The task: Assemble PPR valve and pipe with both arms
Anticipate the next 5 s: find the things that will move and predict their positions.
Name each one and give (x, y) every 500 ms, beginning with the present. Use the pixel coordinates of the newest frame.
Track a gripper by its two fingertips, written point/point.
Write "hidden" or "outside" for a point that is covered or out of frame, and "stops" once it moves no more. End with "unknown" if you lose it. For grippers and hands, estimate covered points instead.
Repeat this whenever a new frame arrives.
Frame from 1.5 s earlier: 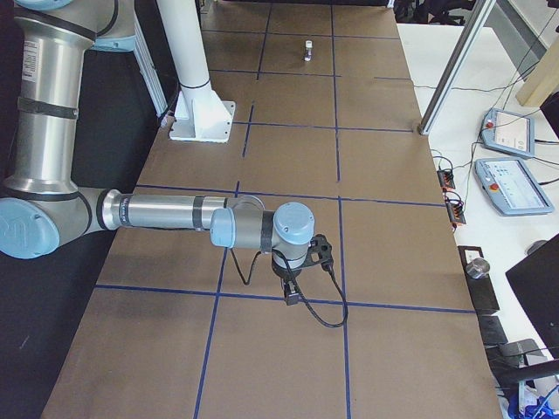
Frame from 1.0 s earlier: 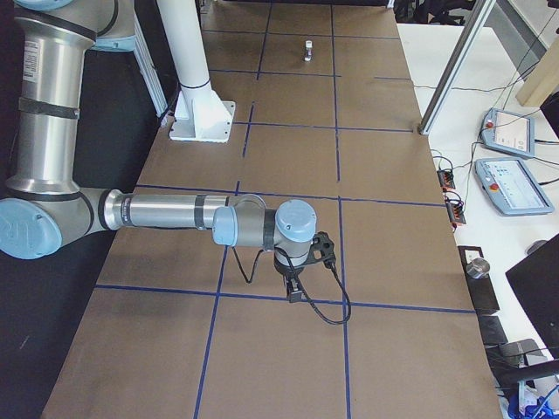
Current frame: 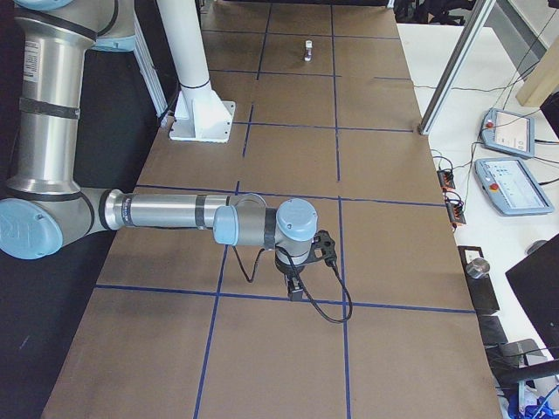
white and metal PPR valve: (308, 51) (308, 51) (308, 51) (308, 51) (308, 51) (308, 51) (309, 50) (310, 49) (314, 51) (316, 67) (315, 90)
robot's left gripper: outside/(319, 0) (323, 7)/(320, 14) (315, 27)/(315, 34) (309, 37)/(310, 45) (308, 40)/(308, 48) (308, 42)/(308, 49) (308, 45)/(308, 48) (309, 43)/(309, 47) (313, 43)/(313, 47) (317, 59)/(317, 62) (313, 84)/(313, 89)

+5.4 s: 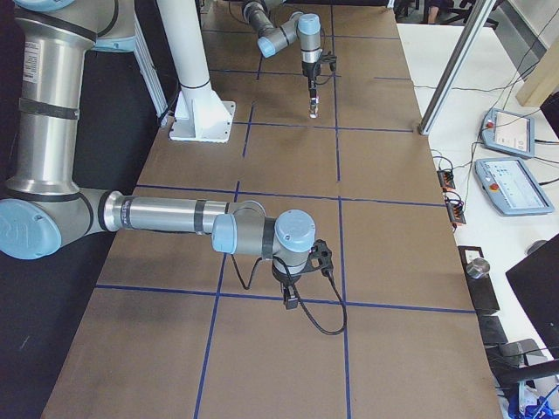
white and metal PPR valve: (314, 107) (306, 114) (303, 116) stops
robot's left gripper: (313, 98)/(313, 103) (306, 106)/(305, 111) (302, 109)/(302, 114) (302, 107)/(301, 115) (304, 99)/(302, 108) (309, 76)/(307, 85) (327, 43)/(322, 53) (329, 3)/(325, 11) outside stops
robot's right gripper: (280, 271)/(287, 301) (281, 270)/(288, 300) (281, 270)/(288, 300) (281, 270)/(288, 300) (281, 270)/(288, 300) (283, 269)/(290, 299) (291, 264)/(300, 293) (295, 258)/(305, 286) (306, 239)/(313, 266) (307, 216)/(311, 239) (297, 220)/(303, 242)

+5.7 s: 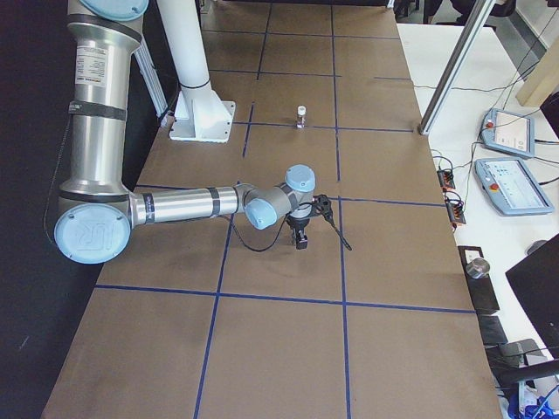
small metal pipe fitting: (295, 238) (304, 221) (313, 203) (318, 178) (314, 134) (310, 103) (305, 102) (301, 100) stops
robot's right gripper: (293, 229)/(299, 247) (296, 233)/(298, 239) (303, 215)/(305, 221) (322, 167)/(323, 173) (321, 116)/(321, 122) (307, 94)/(307, 98) (301, 91)/(300, 96) (300, 94)/(299, 98) stops

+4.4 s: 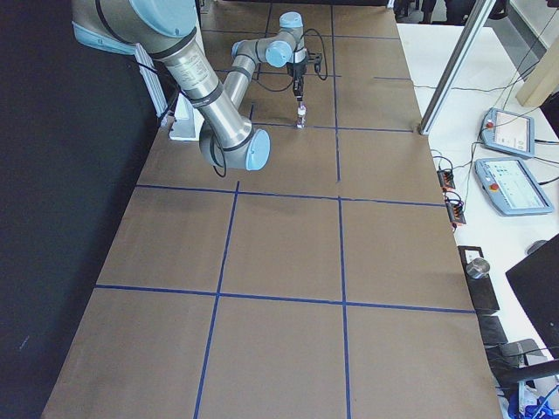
robot's right gripper: (300, 97)/(299, 101) (300, 98)/(300, 102) (301, 98)/(300, 102) (300, 98)/(300, 102) (299, 99)/(299, 103) (299, 100)/(298, 104) (299, 101)/(299, 104) (299, 101)/(299, 105) (300, 94)/(298, 106) (300, 93)/(298, 105) (315, 96)/(315, 110)

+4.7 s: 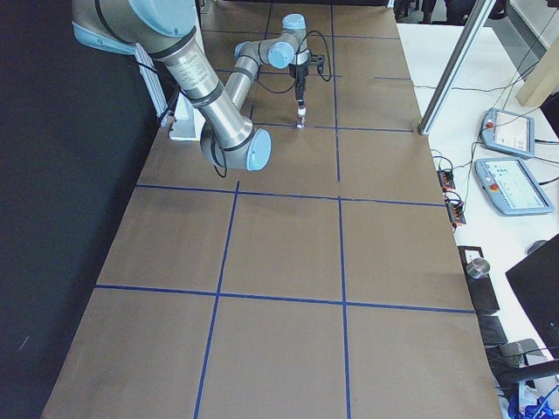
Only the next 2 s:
robot's right gripper: (304, 92)/(302, 105) (325, 106)/(326, 120) (346, 153)/(355, 170) (328, 229)/(341, 254) (293, 273)/(304, 302)

